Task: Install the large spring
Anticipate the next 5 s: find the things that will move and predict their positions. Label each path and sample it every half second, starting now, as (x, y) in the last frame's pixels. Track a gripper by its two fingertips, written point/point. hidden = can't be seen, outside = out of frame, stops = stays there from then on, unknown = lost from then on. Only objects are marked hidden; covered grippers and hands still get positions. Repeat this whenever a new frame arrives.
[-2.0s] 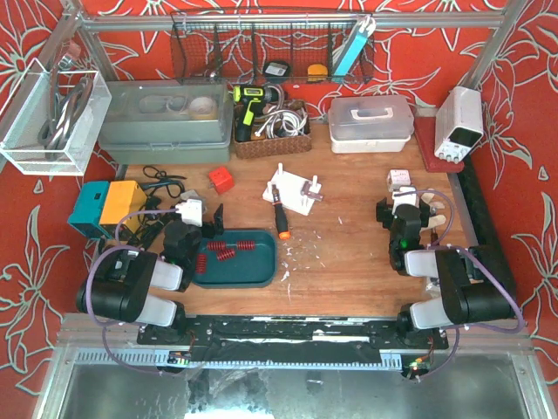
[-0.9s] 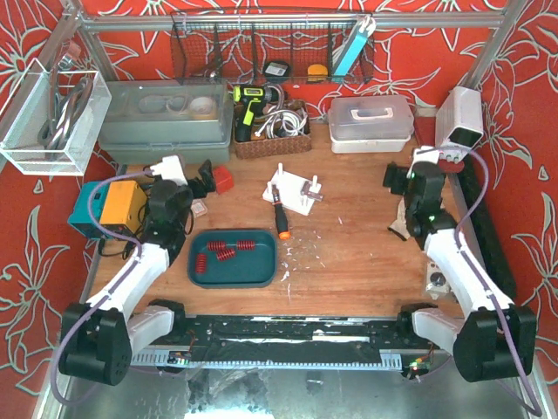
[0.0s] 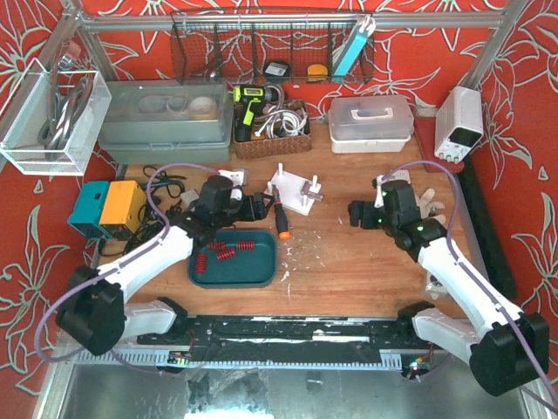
black and orange screwdriver: (280, 215) (280, 215) (280, 215) (280, 215) (281, 215) (285, 212) (287, 208) (281, 193) (259, 174) (253, 185) (249, 191)
robot's left gripper: (251, 199)/(272, 198) (265, 203)/(280, 202) (271, 207)/(286, 207) (274, 212)/(287, 211) (278, 211)/(287, 211) (280, 212)/(291, 212) (284, 206)/(294, 206) (287, 191)/(297, 191) (259, 162)/(269, 165) (248, 180)/(258, 183) (244, 177)/(261, 182)
robot's right gripper: (350, 207)/(381, 207) (345, 220)/(378, 218) (348, 215)/(381, 214) (349, 213)/(383, 213) (350, 213)/(384, 213) (352, 212)/(386, 212) (354, 211)/(388, 211) (356, 210)/(389, 211) stops

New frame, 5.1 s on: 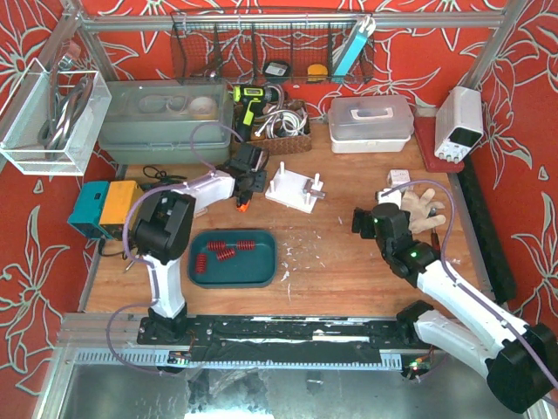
small metal bracket: (313, 189) (313, 189) (313, 189) (313, 189) (313, 189) (312, 189) (312, 188) (328, 181) (357, 182) hidden hidden
robot's left gripper: (242, 174)/(262, 179) (250, 180)/(278, 184) (246, 210)/(270, 218) (243, 208)/(268, 218) (241, 207)/(266, 217) stops
robot's right gripper: (357, 209)/(391, 210) (341, 212)/(370, 207) (330, 197)/(345, 186) (321, 196)/(329, 186) (317, 202)/(323, 191) (317, 203)/(321, 195) (317, 201)/(319, 195) (327, 185)/(331, 180) (365, 189)/(372, 188) (375, 195)/(384, 194) (369, 188)/(384, 188)

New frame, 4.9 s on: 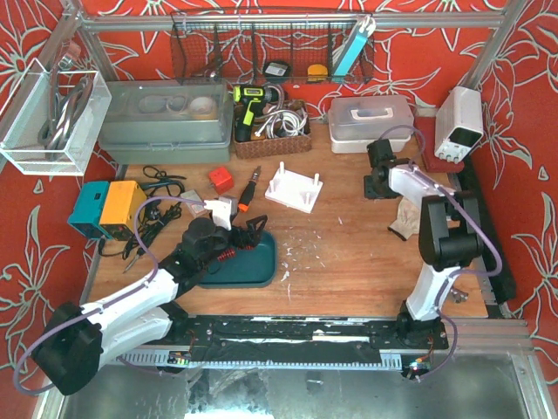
robot's left gripper: (239, 209)/(265, 217) (224, 212)/(251, 206) (212, 228)/(228, 211) (197, 255)/(211, 241) (196, 265)/(210, 252) (199, 265)/(216, 252) (207, 257)/(222, 243) (204, 263)/(214, 255) (203, 267)/(214, 259) (203, 262)/(210, 255) (200, 239)/(208, 233)
robot's right gripper: (374, 193)/(387, 192) (328, 204)/(349, 199) (319, 212)/(350, 204) stops

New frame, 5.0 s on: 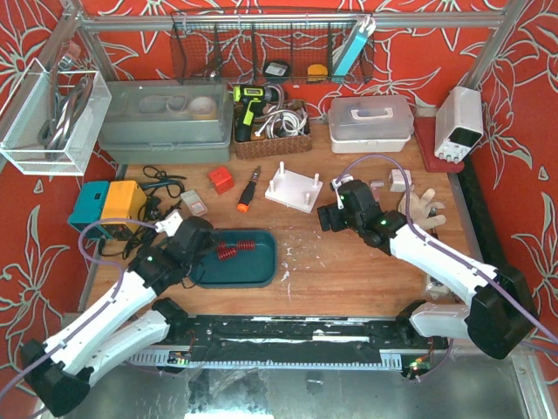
red coil spring: hidden (232, 225) (262, 238) (274, 241) (278, 236) hidden hidden hidden hidden (282, 168) (282, 168)
robot's left gripper: (201, 238)/(208, 232) (232, 227)/(239, 227) (263, 238)/(270, 246) (272, 239)/(277, 248) (262, 226)/(282, 254) (239, 216)/(267, 233) (232, 217)/(262, 227) (229, 219)/(258, 229) (229, 219)/(258, 230) (229, 219)/(258, 229) (233, 221)/(259, 230)
robot's right gripper: (319, 211)/(350, 201) (304, 213)/(329, 201) (274, 230)/(290, 215) (264, 248)/(276, 235) (269, 241)/(276, 235) (287, 188)/(296, 183) (282, 158)/(291, 154) (279, 159)/(287, 155) (279, 164)/(287, 160) (276, 163)/(290, 157) (284, 159)/(306, 150)

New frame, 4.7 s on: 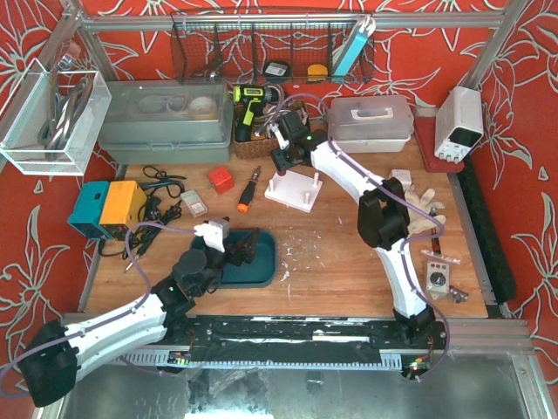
robot's left gripper: (229, 218)/(258, 229) (237, 217)/(263, 223) (242, 210)/(268, 218) (249, 235)/(254, 257) (242, 234)/(243, 247) (243, 238)/(242, 249) (247, 238)/(246, 253) (247, 242)/(246, 256) (245, 244)/(244, 260) (245, 247)/(244, 256) (253, 232)/(254, 242)
robot's right gripper: (276, 162)/(294, 154) (295, 173)/(319, 163) (320, 212)/(346, 201) (335, 203)/(364, 194) (336, 201)/(366, 194) (337, 200)/(367, 194) (337, 200)/(368, 193) (337, 200)/(368, 194) (337, 200)/(368, 194) (338, 199)/(370, 193) (334, 201)/(366, 194)

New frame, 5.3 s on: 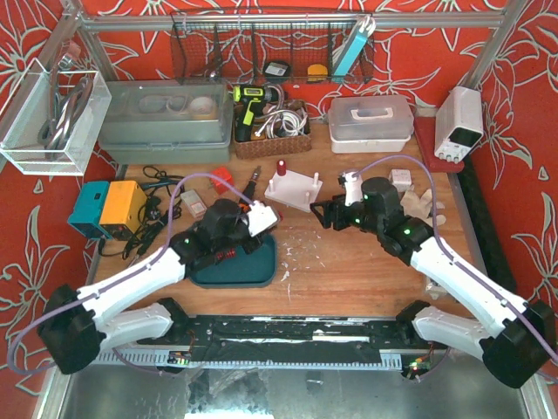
red coil spring: (274, 219) (286, 225) (291, 225) (291, 227) hidden hidden hidden hidden (316, 181) stops
robot's left gripper: (270, 218)/(275, 227) (280, 224)/(286, 233) (287, 225)/(291, 235) (275, 208)/(296, 236) (263, 204)/(291, 221) (261, 210)/(288, 226) (257, 208)/(285, 224) (256, 208)/(284, 224) (253, 206)/(282, 221) (230, 207)/(261, 209) (219, 236)/(230, 222)
robot's right gripper: (311, 206)/(332, 199) (279, 226)/(293, 217) (282, 226)/(287, 224) (292, 215)/(300, 211) (309, 176)/(319, 174) (312, 165)/(321, 163) (311, 168)/(320, 167) (311, 173)/(320, 171) (308, 171)/(327, 167) (320, 175)/(352, 169) (327, 204)/(358, 198)

